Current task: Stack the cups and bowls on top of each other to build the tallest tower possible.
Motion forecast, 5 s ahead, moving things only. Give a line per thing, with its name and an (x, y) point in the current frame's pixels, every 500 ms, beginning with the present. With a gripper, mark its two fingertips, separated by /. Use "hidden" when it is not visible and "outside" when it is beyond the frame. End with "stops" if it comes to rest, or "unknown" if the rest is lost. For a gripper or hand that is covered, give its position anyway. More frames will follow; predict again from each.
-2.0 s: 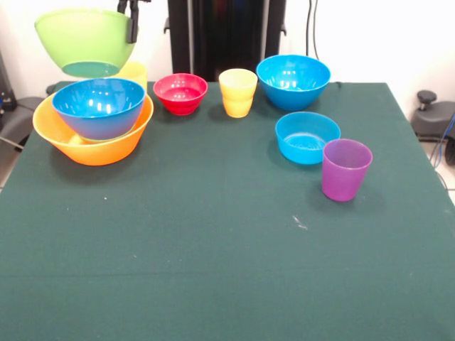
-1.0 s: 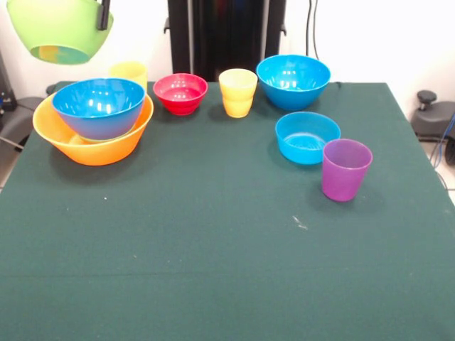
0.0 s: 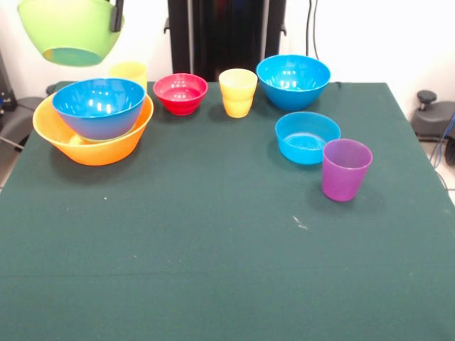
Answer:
green bowl: (71, 29) (93, 83) (93, 99) (99, 99) stops
robot gripper: (108, 28)/(115, 31) (103, 26)/(133, 32) (96, 22)/(129, 31) (99, 21)/(133, 30) (136, 14)/(172, 23) (178, 7)/(215, 17) (183, 6)/(221, 17) (195, 22)/(231, 34) (202, 36)/(238, 51) (203, 51)/(239, 67) (204, 58)/(237, 75)

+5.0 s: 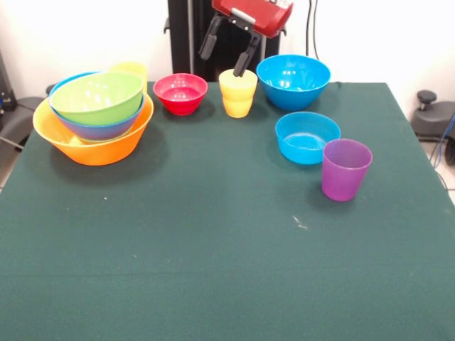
robot gripper: (204, 58)/(237, 75) (210, 61)/(242, 79) (187, 43)/(218, 60) (125, 14)/(150, 29) (127, 9)/(154, 24) (143, 12)/(170, 28) (147, 22)/(176, 38) (135, 25)/(165, 39) (140, 30)/(170, 45) (145, 37)/(175, 52) (146, 41)/(176, 58)

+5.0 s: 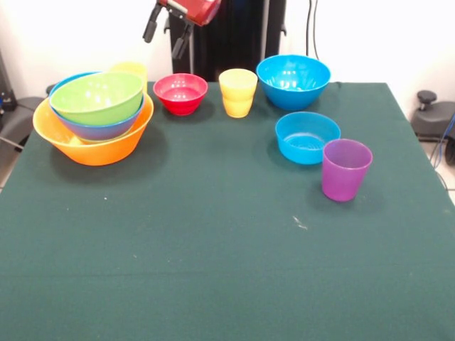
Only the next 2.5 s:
robot gripper: (146, 41)/(176, 58) (142, 43)/(171, 61) (140, 55)/(168, 71) (156, 64)/(185, 77) (176, 67)/(205, 80) (182, 71)/(212, 83)

